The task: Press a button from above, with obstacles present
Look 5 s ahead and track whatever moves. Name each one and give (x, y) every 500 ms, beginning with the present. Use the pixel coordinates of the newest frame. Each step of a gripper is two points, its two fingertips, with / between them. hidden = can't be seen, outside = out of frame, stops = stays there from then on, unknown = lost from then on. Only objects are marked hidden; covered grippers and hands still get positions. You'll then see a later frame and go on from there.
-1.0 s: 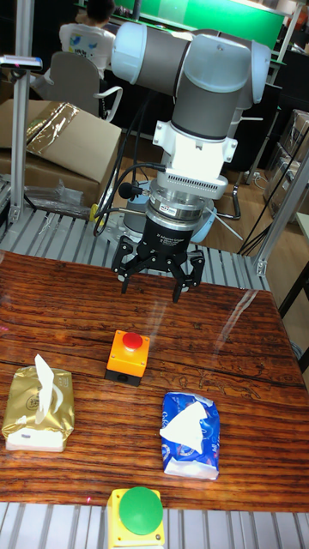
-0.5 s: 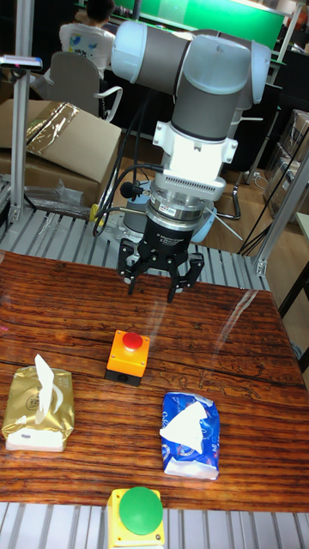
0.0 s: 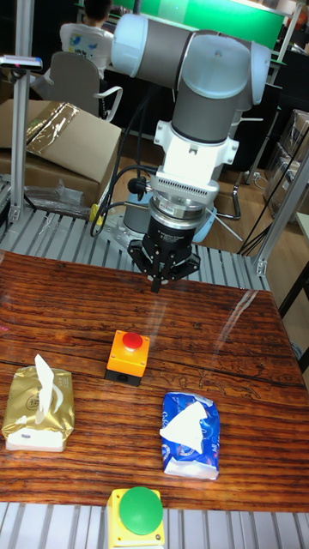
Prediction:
black two-finger gripper: (153, 291)/(156, 292) (151, 289)/(155, 290) (150, 289)/(154, 290) (149, 291)/(153, 292) (147, 296)/(151, 296) (145, 302)/(149, 303) (144, 303)/(148, 304) (142, 304)/(146, 305) (141, 302)/(145, 303) (138, 308)/(142, 309) (135, 321)/(139, 322)

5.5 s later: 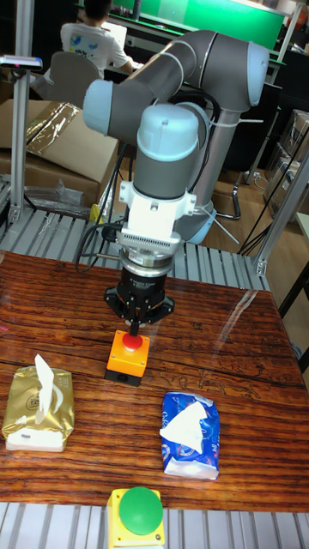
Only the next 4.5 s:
black two-finger gripper: (131, 335)/(135, 336) (130, 337)/(134, 338) (129, 340)/(133, 341) (130, 341)/(133, 342) (130, 339)/(134, 340) (130, 337)/(134, 338) (130, 334)/(134, 335) (133, 332)/(137, 333) (137, 330)/(141, 331) (139, 328)/(143, 329)

